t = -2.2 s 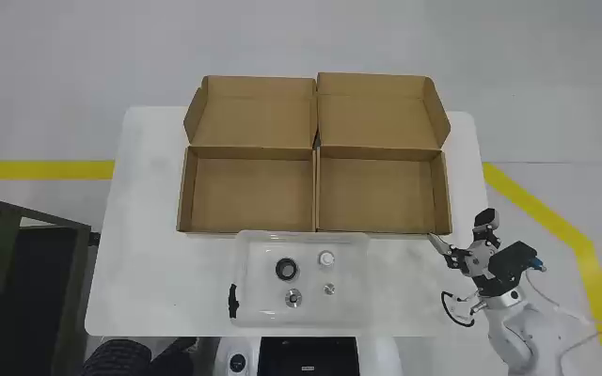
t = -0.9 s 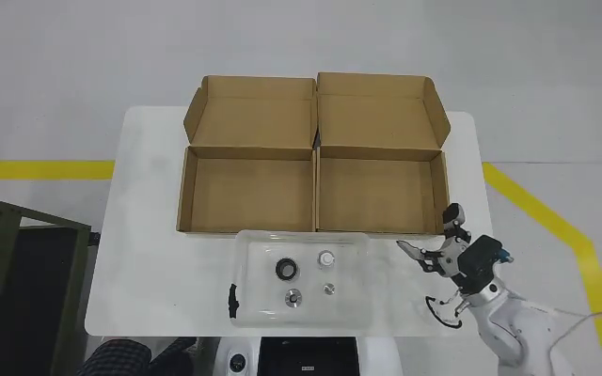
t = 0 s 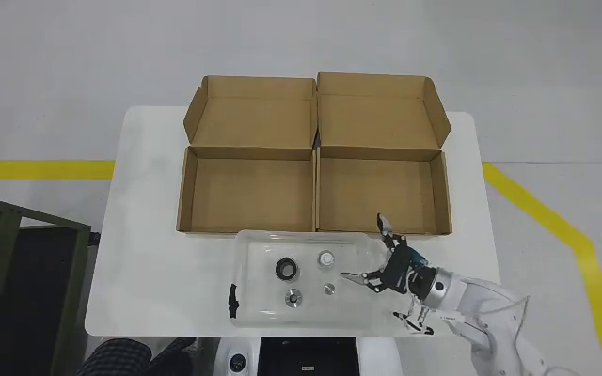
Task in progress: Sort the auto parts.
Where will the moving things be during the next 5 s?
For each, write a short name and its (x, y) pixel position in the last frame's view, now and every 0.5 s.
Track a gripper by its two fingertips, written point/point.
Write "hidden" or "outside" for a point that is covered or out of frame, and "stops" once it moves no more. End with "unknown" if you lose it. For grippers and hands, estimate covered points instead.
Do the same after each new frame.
white spray bottle: (325, 259) (325, 259) (325, 259) (325, 260) (325, 262) (333, 257) (352, 240) (372, 223) (371, 217) (358, 195) (346, 174)
robot's right gripper: (340, 277)/(372, 217) (314, 297)/(340, 232) (311, 305)/(333, 241) (308, 296)/(326, 244) (314, 268)/(321, 251) (315, 268)/(323, 248) (343, 240)/(353, 221) (364, 227)/(373, 209) (362, 221)/(373, 203) (349, 195)/(362, 181) (336, 174)/(349, 161)

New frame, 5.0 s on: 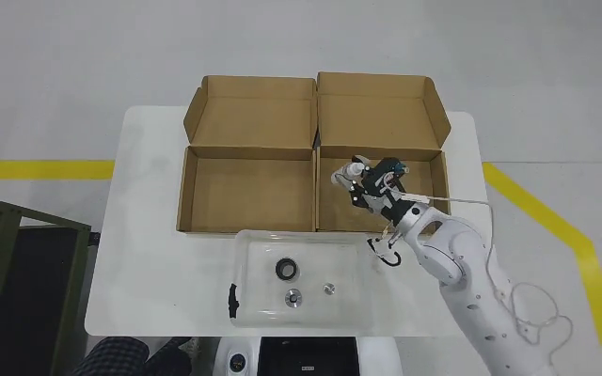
robot's right gripper: (336, 174)/(349, 161) (329, 169)/(342, 158) (322, 176)/(344, 156) (323, 187)/(367, 146) (321, 253)/(355, 191) (320, 303)/(340, 235) (321, 312)/(335, 246) (325, 309)/(337, 246) (326, 316)/(334, 255) (324, 306)/(328, 268) (321, 293)/(322, 284)

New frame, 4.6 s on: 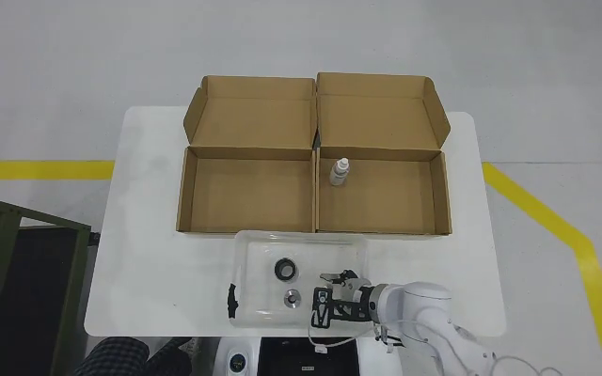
small silver-capped vial: (329, 289) (326, 289) (320, 279) (336, 253) (354, 233) (358, 229) (362, 215) (360, 198) (357, 191) stops
robot's right gripper: (323, 302)/(326, 274) (321, 292)/(321, 283) (316, 286)/(318, 276) (329, 262)/(333, 251) (359, 233)/(363, 222) (358, 233)/(362, 223) (359, 215)/(364, 207) (354, 197)/(360, 191) (347, 183)/(354, 178) (350, 188)/(356, 183) (338, 197)/(371, 171)

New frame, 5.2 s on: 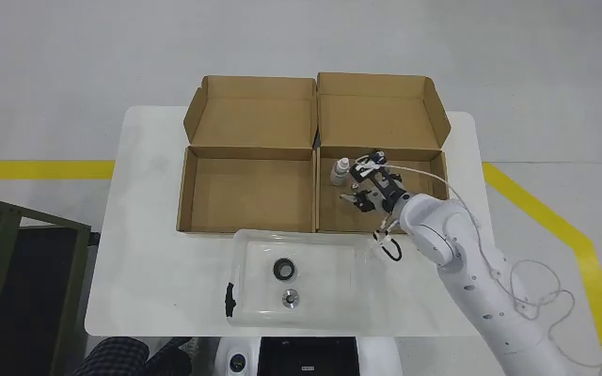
black cylindrical sleeve: (284, 270) (284, 270) (284, 270) (284, 270) (284, 270) (284, 270) (283, 266) (279, 264) (285, 259) (298, 250) (309, 242)
robot's right gripper: (339, 198)/(381, 164) (313, 239)/(348, 180) (289, 282)/(307, 214) (281, 304)/(291, 236) (280, 301)/(288, 239) (279, 292)/(288, 239) (277, 284)/(284, 243) (273, 279)/(276, 253) (272, 278)/(277, 250) (291, 264)/(296, 235) (302, 255)/(307, 228)

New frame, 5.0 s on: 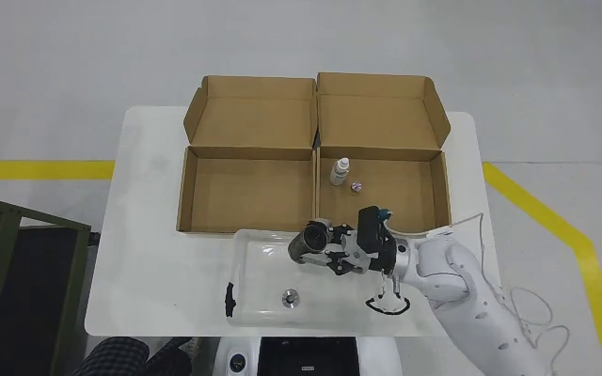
black cylindrical sleeve: (309, 242) (304, 231) (293, 199) (288, 175) stops
robot's right gripper: (302, 255)/(307, 228) (295, 243)/(302, 217) (282, 210)/(294, 186) (278, 184)/(292, 164) (276, 178)/(290, 159) (274, 181)/(289, 161) (262, 200)/(294, 152) (260, 244)/(285, 182) (262, 280)/(282, 212) (273, 307)/(286, 238) (284, 320)/(295, 251)

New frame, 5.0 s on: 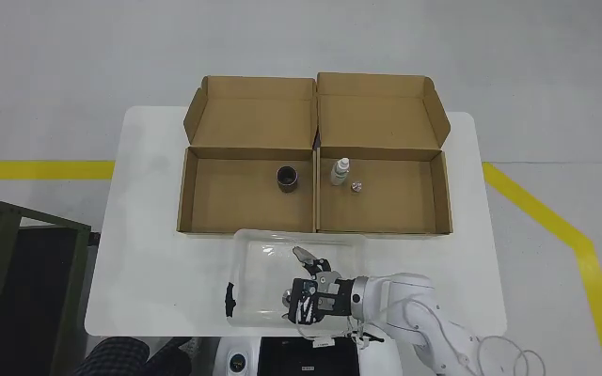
silver metal bushing: (291, 298) (291, 298) (291, 298) (291, 298) hidden hidden (286, 257) (288, 239) (290, 222) (292, 205) (287, 205)
robot's right gripper: (284, 320)/(295, 251) (290, 311)/(299, 255) (289, 316)/(294, 263) (287, 313)/(289, 271) (284, 302)/(285, 284) (280, 289)/(283, 270) (277, 266)/(281, 245) (284, 240)/(289, 218) (297, 223)/(303, 204) (281, 212)/(290, 195) (273, 210)/(281, 195)

